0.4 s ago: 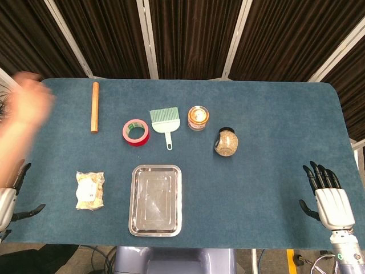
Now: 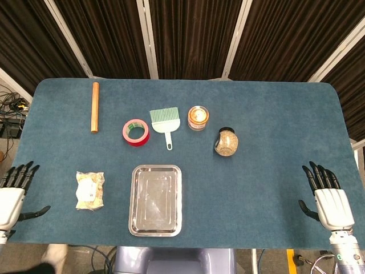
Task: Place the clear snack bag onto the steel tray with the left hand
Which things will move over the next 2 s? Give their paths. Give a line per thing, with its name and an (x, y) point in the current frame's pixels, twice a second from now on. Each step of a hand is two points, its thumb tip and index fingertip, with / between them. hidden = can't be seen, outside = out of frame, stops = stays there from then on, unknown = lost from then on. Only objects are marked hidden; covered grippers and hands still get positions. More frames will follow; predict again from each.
clear snack bag: (90, 191) (91, 190) (95, 189) (121, 185) (148, 199)
left robot hand: (50, 207)/(39, 166) (71, 209)/(71, 172) (94, 199)/(90, 175) (117, 198)/(118, 170) (124, 200)/(127, 159)

